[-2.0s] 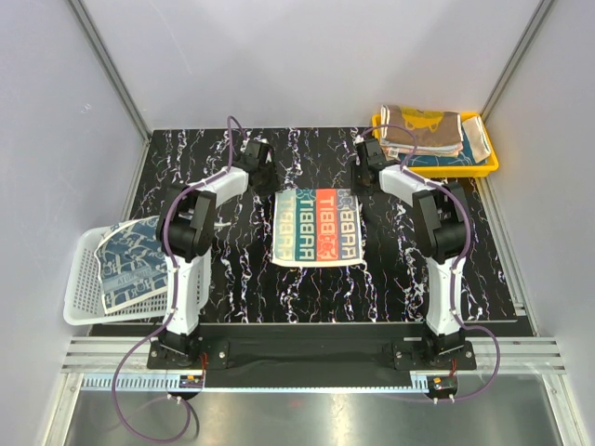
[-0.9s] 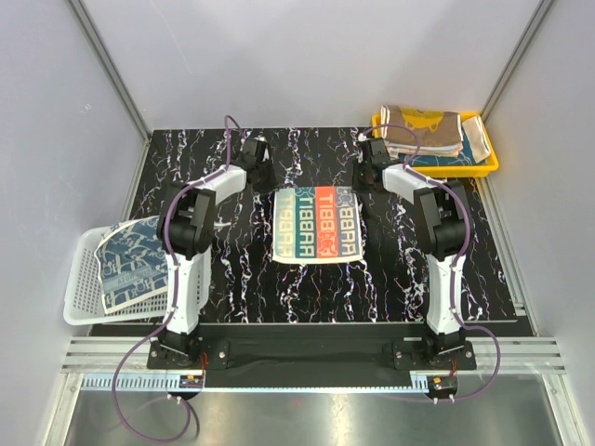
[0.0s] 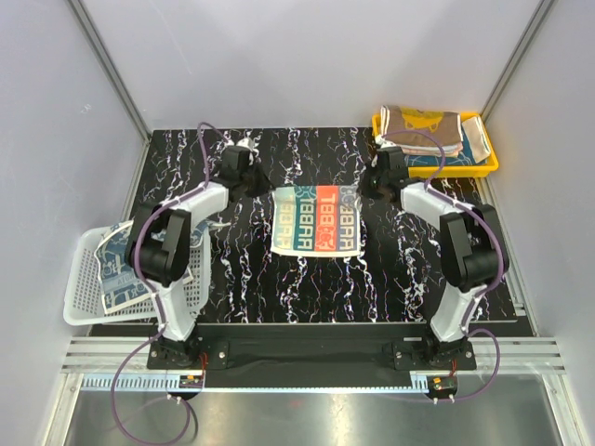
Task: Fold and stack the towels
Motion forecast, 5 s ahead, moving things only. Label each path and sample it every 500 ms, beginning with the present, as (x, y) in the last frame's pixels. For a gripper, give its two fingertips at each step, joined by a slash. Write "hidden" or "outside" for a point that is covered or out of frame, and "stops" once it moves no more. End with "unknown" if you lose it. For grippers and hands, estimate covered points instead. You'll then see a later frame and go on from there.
multicolour striped towel: (316, 221) (316, 228) (316, 233) (317, 236) (318, 239) (316, 242) (316, 242) (316, 241) (318, 240) (336, 213) (353, 174)
robot's left gripper: (274, 187)/(274, 187) (275, 209)/(275, 209) (273, 219)/(273, 219) (274, 230)/(274, 230) (272, 240)/(272, 240) (264, 236)/(274, 233) (278, 243)/(288, 241) (279, 243)/(288, 241) (278, 243)/(288, 241) (270, 198)/(282, 196) (252, 206)/(265, 205)
robot's right gripper: (359, 190)/(359, 190) (359, 211)/(359, 211) (360, 221)/(360, 221) (360, 237)/(360, 237) (361, 238)/(361, 239) (361, 233)/(370, 235) (355, 242)/(368, 246) (348, 238)/(360, 242) (352, 237)/(352, 237) (362, 192)/(362, 192) (377, 141)/(377, 141)

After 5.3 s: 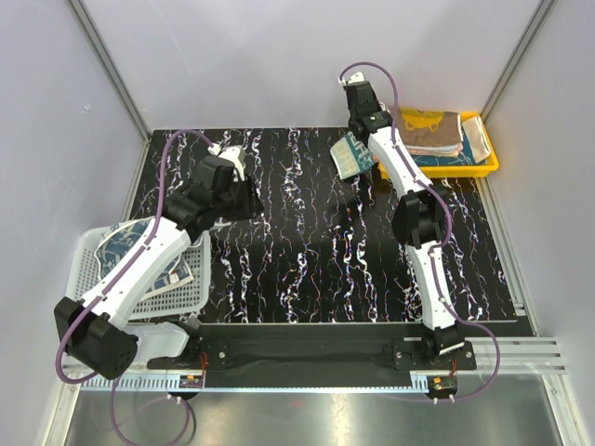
multicolour striped towel: (364, 149) (376, 130) (377, 123) (388, 114) (400, 105) (426, 122) stops
blue patterned towel: (149, 258) (149, 258) (149, 258) (149, 258) (149, 258) (149, 258) (149, 258) (149, 258) (149, 258) (149, 257) (159, 238)
robot's left gripper: (251, 209)/(264, 208) (253, 211)/(265, 210) (255, 213)/(267, 213) (257, 213)/(268, 213) (259, 216)/(270, 215) (261, 220)/(272, 219) (261, 220)/(272, 219) (203, 211)/(222, 202) (179, 225)/(198, 211) (187, 222)/(197, 215) (191, 214)/(191, 214)
robot's right gripper: (380, 120)/(380, 120) (384, 96)/(384, 96) (386, 87)/(386, 87) (394, 68)/(394, 68) (420, 74)/(420, 74) (440, 129)/(465, 132) (434, 107)/(462, 112) (379, 116)/(408, 123) (322, 178)/(349, 181) (312, 179)/(338, 181) (312, 179)/(338, 181)

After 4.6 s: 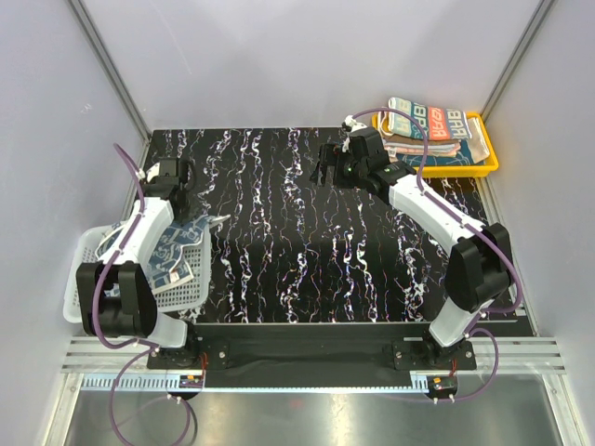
blue patterned towel: (149, 256) (163, 231) (192, 209) (280, 218) (306, 273) (307, 274) (307, 274) (321, 267) (332, 264) stops
robot's left gripper: (190, 219)/(195, 215) (189, 210)/(189, 210) (220, 129)/(220, 129) (327, 213)/(327, 213) (307, 290)/(323, 294) (253, 256)/(263, 248) (243, 258)/(252, 251) (262, 237)/(273, 232) (290, 207)/(303, 204) (266, 196)/(281, 192) (263, 210)/(277, 206)
robot's right gripper: (312, 179)/(338, 181) (312, 179)/(338, 181) (320, 159)/(348, 162) (400, 123)/(432, 135) (367, 167)/(395, 174) (284, 201)/(304, 194) (276, 220)/(295, 209) (303, 212)/(325, 204) (341, 212)/(366, 212) (338, 183)/(361, 185) (337, 189)/(354, 189)

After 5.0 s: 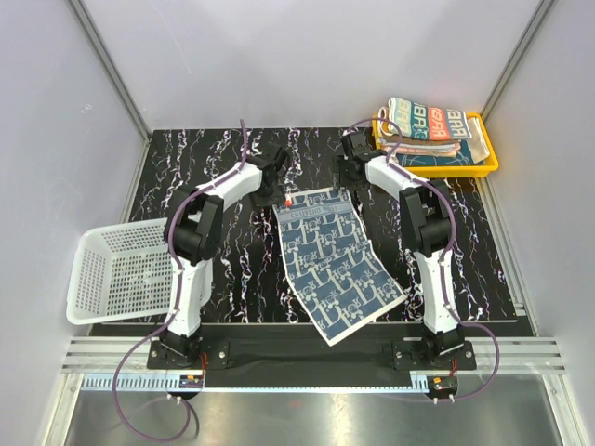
blue patterned towel: (334, 264) (334, 264) (334, 264) (334, 250) (334, 236) (332, 229) (329, 222) (329, 224) (330, 232) (332, 239) (332, 243)
robot's left gripper: (263, 211)/(277, 206) (267, 206)/(281, 201) (277, 200)/(278, 200) (276, 192)/(277, 192) (273, 158)/(273, 158) (270, 139)/(270, 139) (279, 144)/(279, 144) (284, 173)/(284, 173) (292, 221)/(292, 221) (292, 219)/(292, 219) (292, 236)/(292, 236)
robot's right gripper: (337, 190)/(354, 190) (340, 189)/(350, 189) (344, 190)/(345, 190) (346, 184)/(346, 184) (354, 148)/(354, 148) (349, 132)/(349, 132) (357, 141)/(357, 141) (366, 167)/(366, 167) (374, 216)/(374, 216) (376, 218)/(376, 218) (375, 231)/(375, 231)

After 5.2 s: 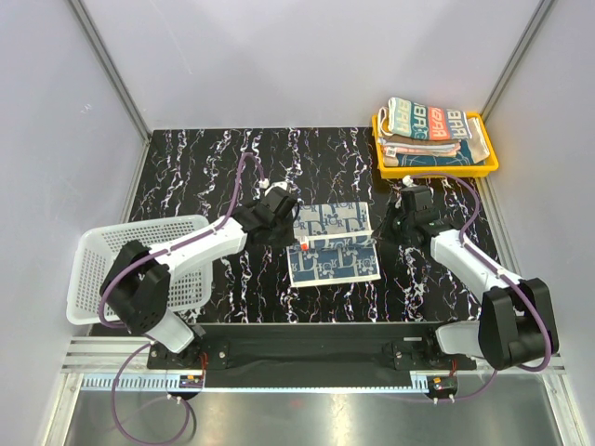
robot's left gripper: (292, 241)/(292, 241) (292, 238)/(292, 238) (289, 254)/(294, 254) (285, 259)/(296, 258) (286, 267)/(294, 266) (291, 273)/(296, 273) (295, 272)/(295, 272) (298, 269)/(298, 269) (294, 245)/(297, 245) (291, 221)/(295, 220) (283, 214)/(289, 213)
robot's right gripper: (374, 235)/(374, 235) (376, 232)/(376, 232) (372, 243)/(377, 245) (369, 244)/(380, 248) (372, 248)/(380, 252) (372, 258)/(378, 261) (373, 259)/(373, 259) (376, 254)/(376, 254) (374, 246)/(384, 250) (365, 208)/(378, 211) (364, 208)/(374, 210)

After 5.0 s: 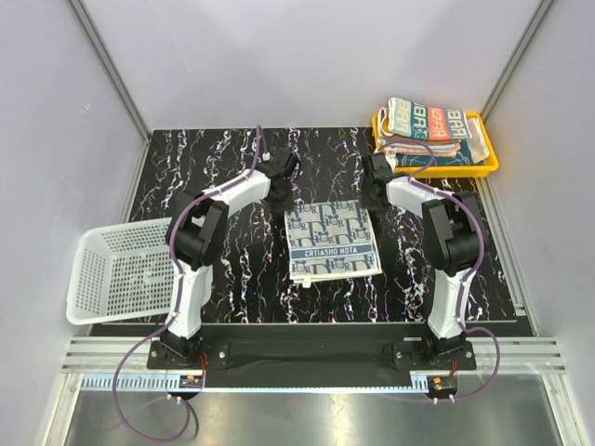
robot's left gripper: (283, 213)/(289, 212) (277, 205)/(285, 204) (273, 203)/(283, 201) (277, 201)/(287, 199) (277, 202)/(286, 199) (277, 202)/(286, 200) (276, 202)/(286, 200) (276, 202)/(285, 200) (275, 203)/(284, 200) (276, 202)/(287, 199) (280, 201)/(290, 198)
robot's right gripper: (363, 208)/(373, 210) (353, 210)/(363, 212) (359, 198)/(369, 200) (360, 204)/(368, 206) (359, 205)/(364, 206) (363, 201)/(363, 201) (362, 202)/(369, 203) (358, 198)/(368, 200) (357, 205)/(365, 206) stops

